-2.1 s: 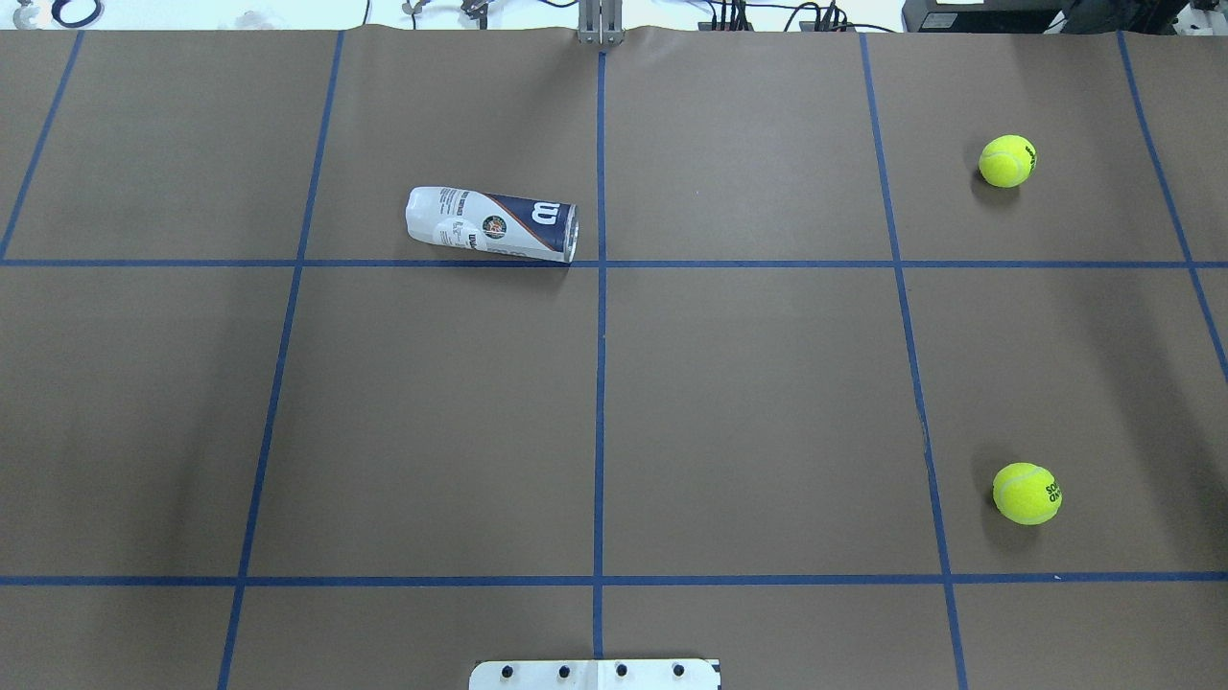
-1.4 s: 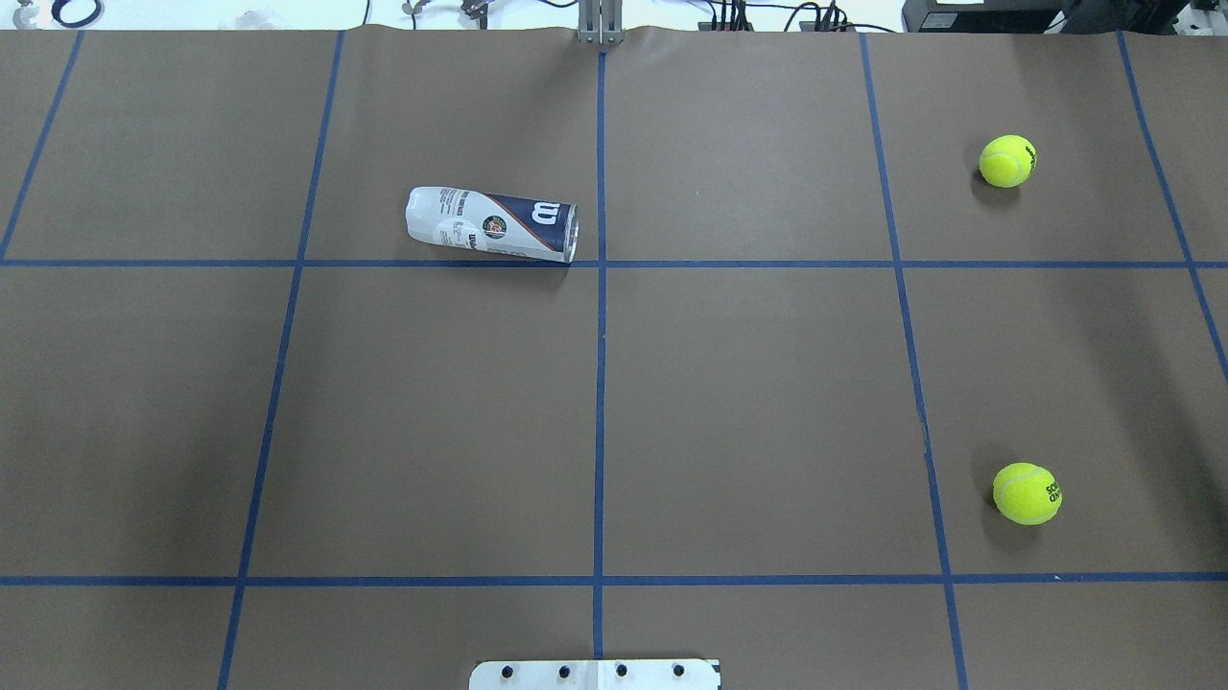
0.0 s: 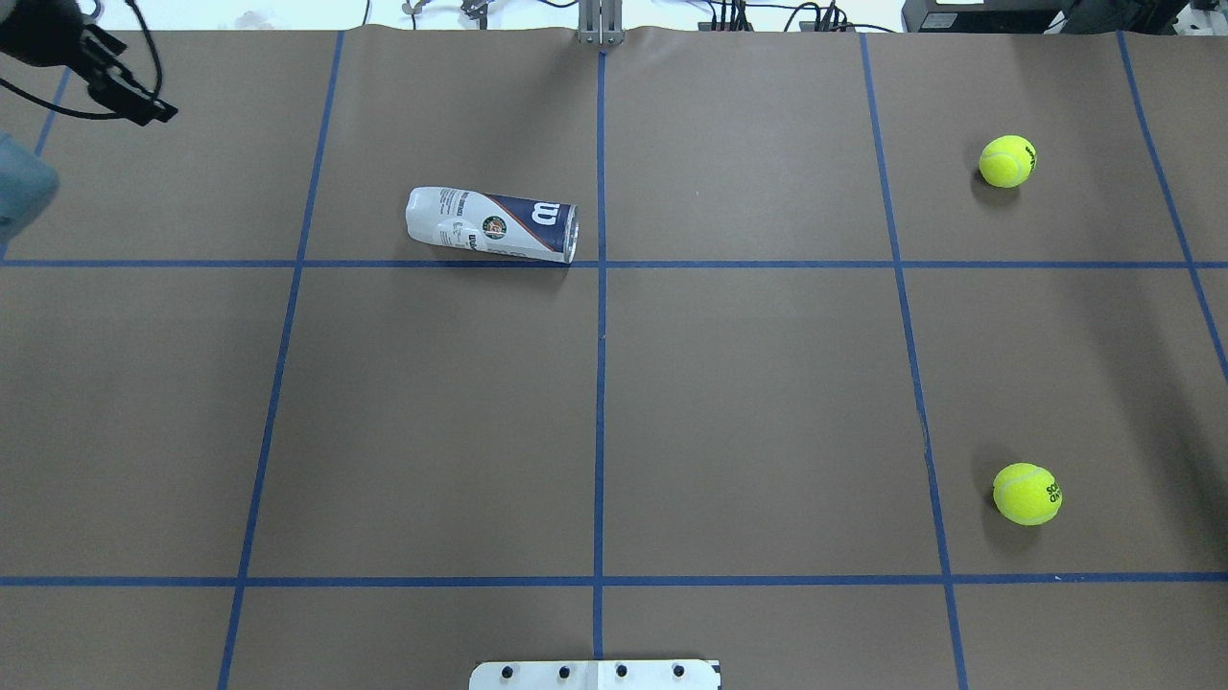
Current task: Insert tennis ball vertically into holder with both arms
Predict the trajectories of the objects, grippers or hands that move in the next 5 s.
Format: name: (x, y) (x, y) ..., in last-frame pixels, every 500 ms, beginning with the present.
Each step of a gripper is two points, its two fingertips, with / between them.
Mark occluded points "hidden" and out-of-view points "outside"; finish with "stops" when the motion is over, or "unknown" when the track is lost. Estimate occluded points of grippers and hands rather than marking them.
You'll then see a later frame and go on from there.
white and blue tennis ball can: (493, 224) (493, 224) (493, 224) (493, 224) (493, 224) (493, 224) (497, 223) (514, 215) (531, 208) (547, 204) (562, 216)
robot's left gripper: (131, 57)/(176, 117) (372, 90)/(402, 156) (491, 145)/(496, 215) (544, 178)/(544, 246) (554, 209)/(553, 275) (562, 209)/(560, 274) (560, 211)/(558, 275) (560, 217)/(558, 279) (569, 214)/(567, 266) (615, 156)/(626, 215) (589, 153)/(618, 205)

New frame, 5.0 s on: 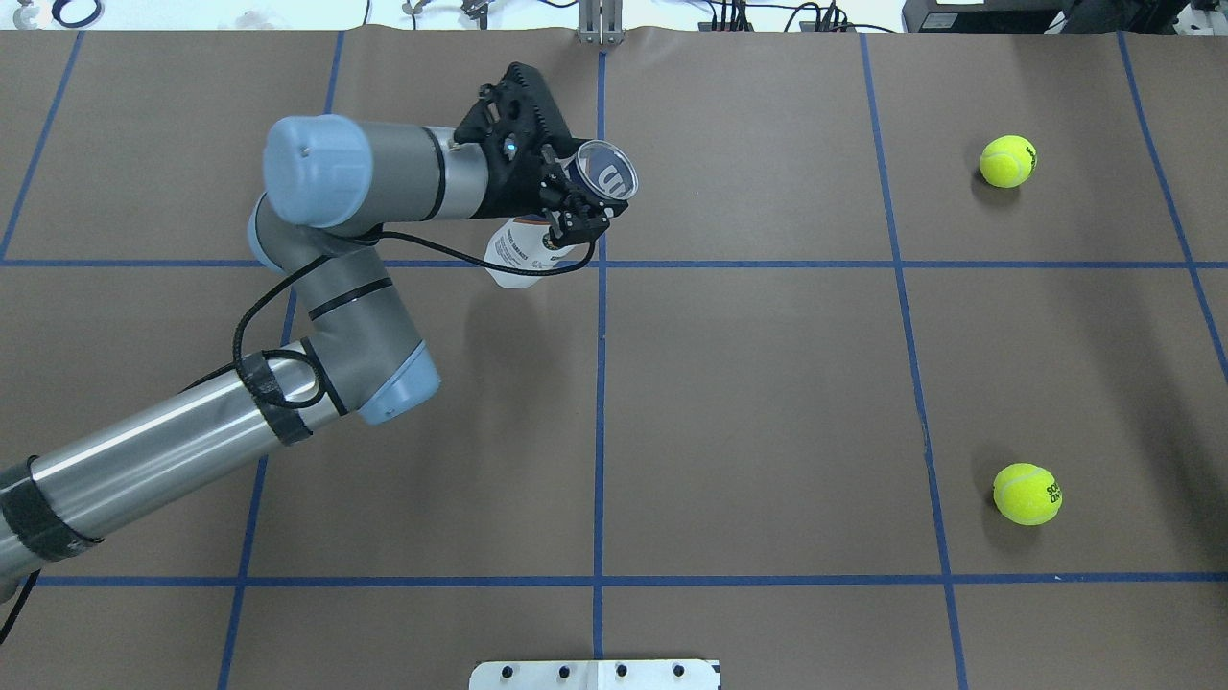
white and blue tennis ball can: (560, 217) (584, 216) (610, 236) (607, 256) (602, 261) stops
robot's left gripper: (593, 153)/(621, 206) (588, 134)/(625, 179) (601, 170)/(637, 213) (599, 192)/(634, 235) (589, 190)/(631, 247) (584, 195)/(626, 255) (577, 201)/(619, 261) (575, 203)/(617, 262) (575, 204)/(616, 263) (572, 207)/(613, 266) (567, 213)/(608, 272)
robot's right gripper: outside outside outside outside outside outside (1152, 282)/(1226, 280) (1060, 388)/(1137, 388) (994, 454)/(1070, 455) (987, 495)/(1063, 491) (987, 500)/(1041, 498)

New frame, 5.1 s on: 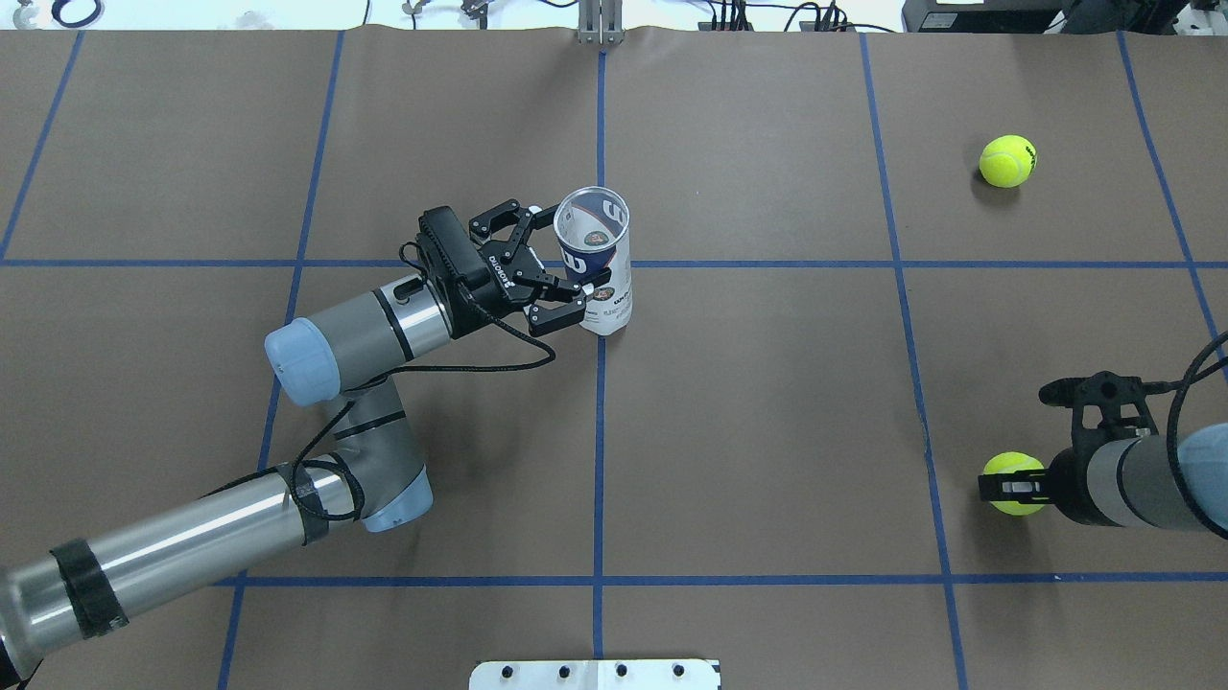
yellow tennis ball: (1013, 483) (955, 396) (840, 263) (741, 180) (622, 113) (596, 129) (598, 150) (605, 164) (608, 223) stops
robot's left gripper: (567, 213)/(608, 272) (569, 216)/(609, 275) (581, 232)/(621, 291) (588, 241)/(627, 300) (591, 250)/(631, 309) (589, 244)/(629, 303) (581, 233)/(621, 291) stops
robot's right gripper: (982, 494)/(1036, 493) (921, 399)/(974, 406) (807, 266)/(868, 281) (702, 176)/(768, 196) (582, 109)/(650, 132) (558, 128)/(625, 150) (562, 148)/(629, 169) (573, 165)/(639, 185) (555, 166)/(649, 193) (562, 169)/(656, 193) (744, 131)/(832, 132)

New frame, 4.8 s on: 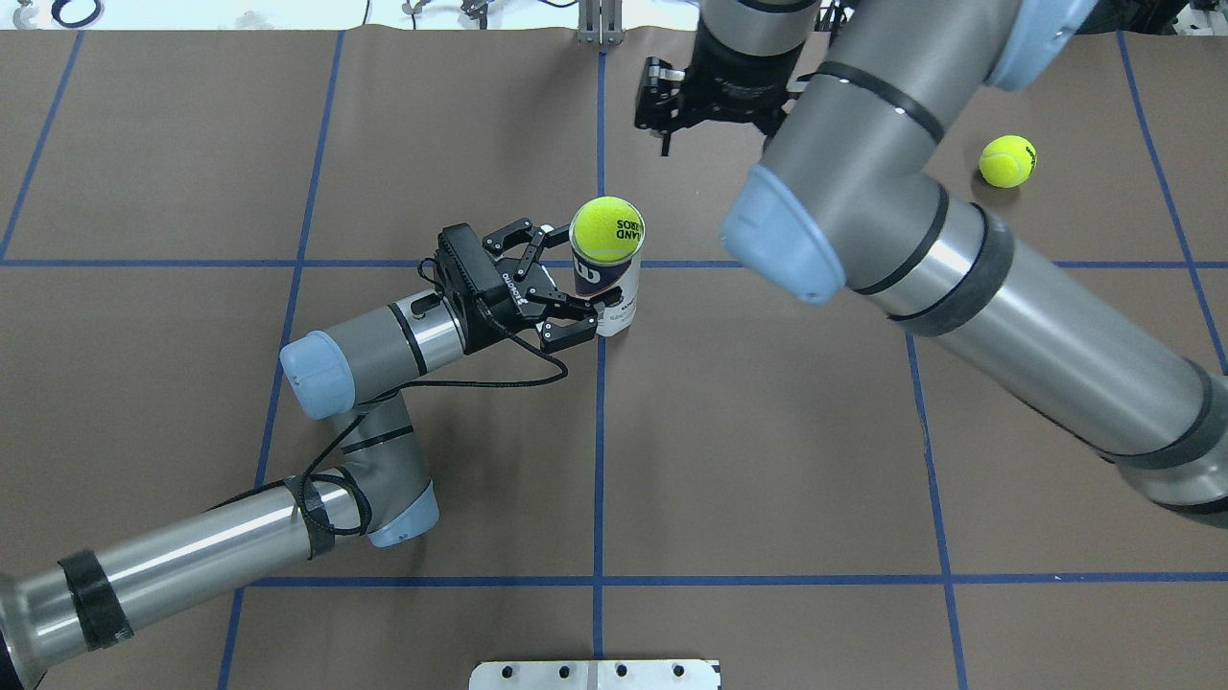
yellow tennis ball: (1007, 161) (1007, 161) (1007, 161) (1009, 161) (961, 142) (910, 121) (860, 101) (687, 114) (616, 170) (606, 219) (601, 226)
robot's right gripper: (668, 152)/(759, 160) (861, 98)/(938, 86) (966, 126)/(1029, 105) (981, 169)/(1038, 144) (977, 192)/(1032, 167) (948, 151)/(992, 138) (831, 116)/(883, 120) (644, 119)/(707, 136) (578, 177)/(644, 193) (574, 232)/(637, 241) (572, 235)/(635, 243)

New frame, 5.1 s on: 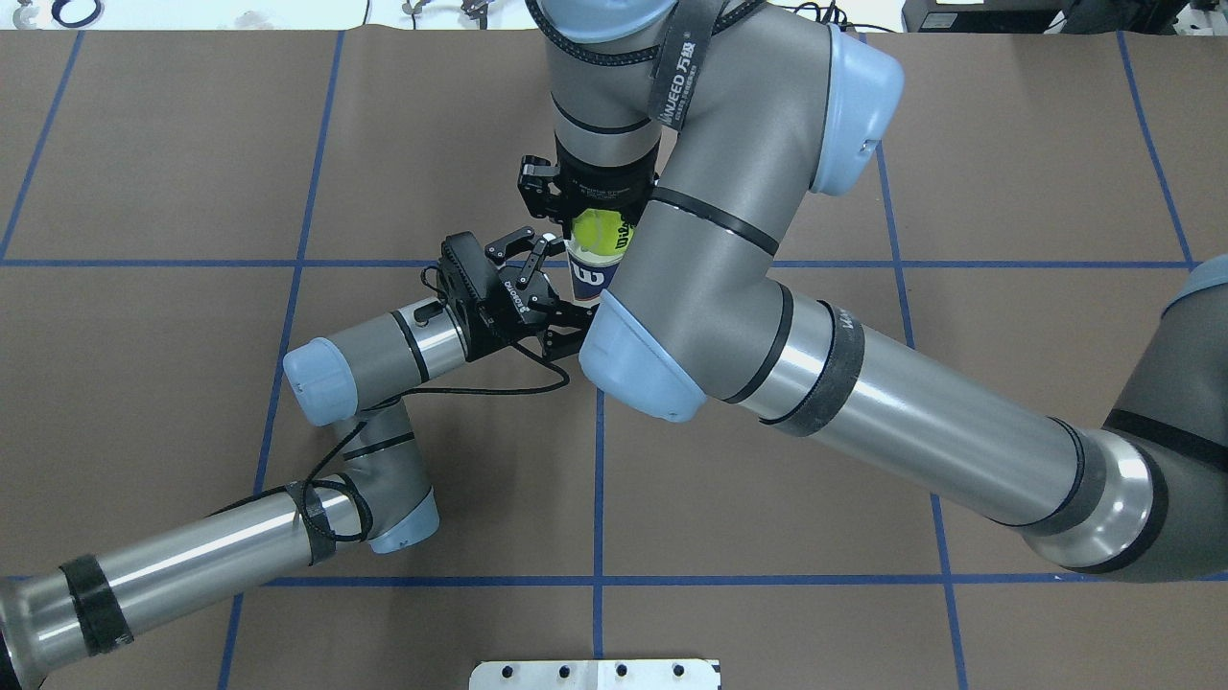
yellow tennis ball: (601, 226) (603, 228) (605, 231) (605, 244) (605, 261) stops
robot's left gripper: (580, 241)/(620, 299) (580, 241)/(620, 299) (580, 241)/(620, 299) (580, 241)/(619, 300) (580, 242)/(619, 300) (580, 238)/(620, 297) (545, 207)/(587, 267) (461, 211)/(502, 271) (285, 172)/(331, 231) (90, 152)/(147, 205) outside
robot's right gripper: (571, 234)/(634, 242) (554, 225)/(643, 235) (565, 222)/(638, 227) (580, 224)/(627, 225) (599, 212)/(606, 212) (641, 154)/(673, 155) (772, 86)/(859, 80) (1003, 88)/(1083, 68) (1178, 143)/outside outside outside

